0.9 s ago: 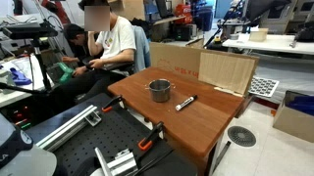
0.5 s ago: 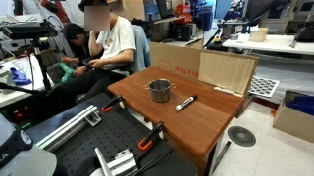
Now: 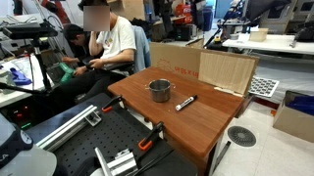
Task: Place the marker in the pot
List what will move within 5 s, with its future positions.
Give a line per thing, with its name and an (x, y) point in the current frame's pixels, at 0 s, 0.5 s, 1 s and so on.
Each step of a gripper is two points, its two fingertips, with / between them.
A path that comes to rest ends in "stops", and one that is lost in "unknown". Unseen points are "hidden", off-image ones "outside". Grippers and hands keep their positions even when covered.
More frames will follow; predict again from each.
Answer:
white marker with black cap: (186, 103) (186, 103) (186, 103) (186, 103) (186, 103) (186, 103) (187, 103) (189, 101) (194, 92) (198, 83) (196, 72)
gripper: (200, 25)/(171, 32) (205, 58)/(182, 55) (204, 78)/(184, 72) (201, 92)/(182, 85) (197, 100)/(180, 91) (196, 105)/(180, 97) (193, 104)/(186, 101) (192, 104)/(189, 102) (202, 97)/(198, 96) (204, 81)/(200, 80) (202, 66)/(199, 65)

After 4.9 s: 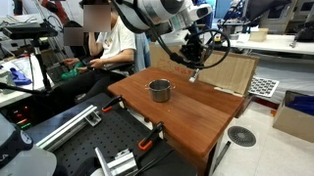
white marker with black cap: (197, 73) (193, 69) (184, 70) (177, 71) (170, 72) (166, 75) (164, 80) (160, 83) (164, 84) stops
gripper: (202, 68)/(198, 68) (198, 64)/(195, 64) (188, 64)/(184, 64) (179, 63)/(176, 64) (172, 65)/(169, 66) (168, 74)/(165, 74) (170, 76)/(163, 78) (175, 74)/(160, 77) (177, 68)/(161, 71) (177, 56)/(161, 60) (177, 56)/(161, 61)

